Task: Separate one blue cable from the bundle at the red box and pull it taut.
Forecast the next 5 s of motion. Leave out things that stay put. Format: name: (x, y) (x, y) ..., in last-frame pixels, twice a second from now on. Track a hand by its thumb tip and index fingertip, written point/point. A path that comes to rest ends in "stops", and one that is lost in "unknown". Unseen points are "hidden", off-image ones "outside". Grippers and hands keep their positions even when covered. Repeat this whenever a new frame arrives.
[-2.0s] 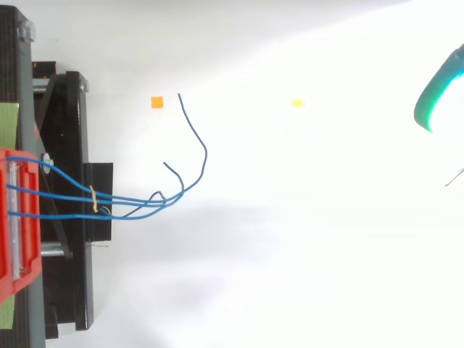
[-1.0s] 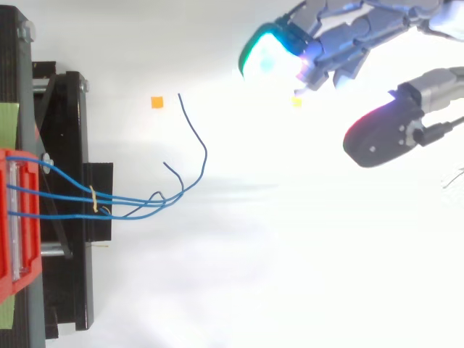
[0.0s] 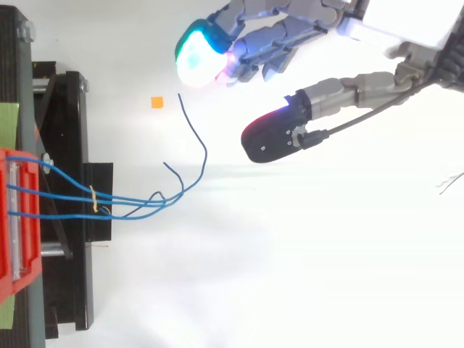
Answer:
blue cable: (141, 199) (141, 199) (141, 199) (140, 202) (134, 212) (129, 216) (134, 233) (136, 243) (138, 253) (139, 251) (138, 247)
blue cable: (116, 202) (116, 202) (116, 202) (115, 206) (111, 221) (108, 230) (111, 237) (112, 242) (114, 248) stops
blue cable: (112, 217) (112, 217) (112, 217) (112, 221) (111, 233) (109, 238) (112, 250) (118, 257) (124, 264) stops
robot hand: (241, 139)/(191, 80) (207, 163)/(165, 104) (179, 193)/(133, 138) (180, 242)/(126, 191) (174, 262)/(118, 217) (162, 268)/(101, 225) (155, 293)/(93, 246) (145, 299)/(95, 256) (135, 306)/(98, 266) (131, 299)/(105, 268) (125, 281)/(110, 271)

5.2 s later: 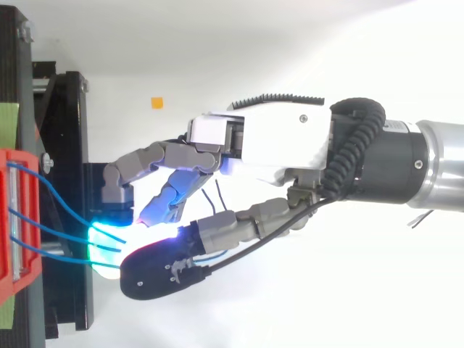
blue cable: (138, 246) (142, 251) (145, 249) (146, 246) (148, 242) (148, 238) (148, 233) (149, 220) (150, 207) (149, 210) (149, 218)
blue cable: (113, 249) (114, 250) (115, 250) (115, 248) (117, 245) (117, 242) (117, 239) (117, 236) (117, 237) (117, 241) (115, 249)
blue cable: (126, 267) (130, 272) (132, 275) (132, 278) (133, 284) (132, 285) (130, 278) (128, 268) stops
robot hand: (122, 273)/(111, 274) (131, 296)/(125, 280) (136, 305)/(132, 283) (140, 308)/(133, 281) (146, 313)/(136, 277) (140, 300)/(136, 274) (126, 272)/(136, 270) (126, 250)/(137, 255) (130, 244)/(141, 241) (134, 256)/(139, 245) (133, 266)/(136, 252)

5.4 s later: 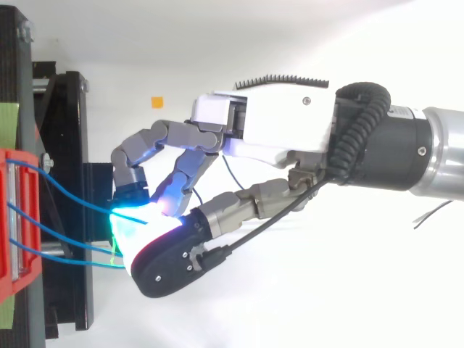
blue cable: (148, 223) (149, 226) (149, 228) (148, 226) (149, 221) (151, 223) (154, 219) (155, 209) (157, 199) (160, 185) (163, 174)
blue cable: (126, 267) (128, 270) (127, 270) (126, 269) (127, 271) (132, 283) (129, 275) stops
robot hand: (132, 273)/(133, 258) (147, 293)/(130, 256) (133, 277)/(125, 258) (115, 251)/(125, 257) (122, 254)/(130, 251) (127, 255)/(141, 250) (135, 249)/(146, 246) (137, 239)/(150, 238) (140, 229)/(154, 229) (145, 214)/(160, 214) (150, 203)/(164, 201)

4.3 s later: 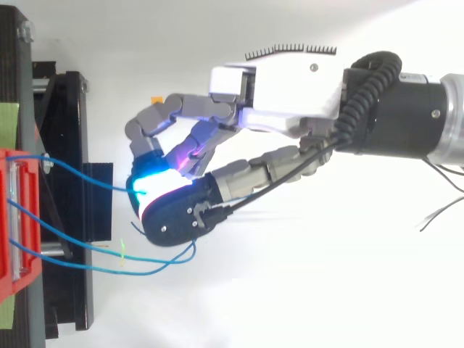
blue cable: (158, 193) (164, 170) (161, 183) (162, 191) (164, 195) (206, 187) (232, 181) (230, 182) stops
robot hand: (142, 222)/(157, 223) (152, 197)/(166, 196) (146, 214)/(160, 210) (149, 222)/(164, 217) (152, 223)/(168, 218) (220, 213)/(229, 205) (269, 207)/(271, 199) (277, 207)/(274, 201) (285, 207)/(278, 204) stops

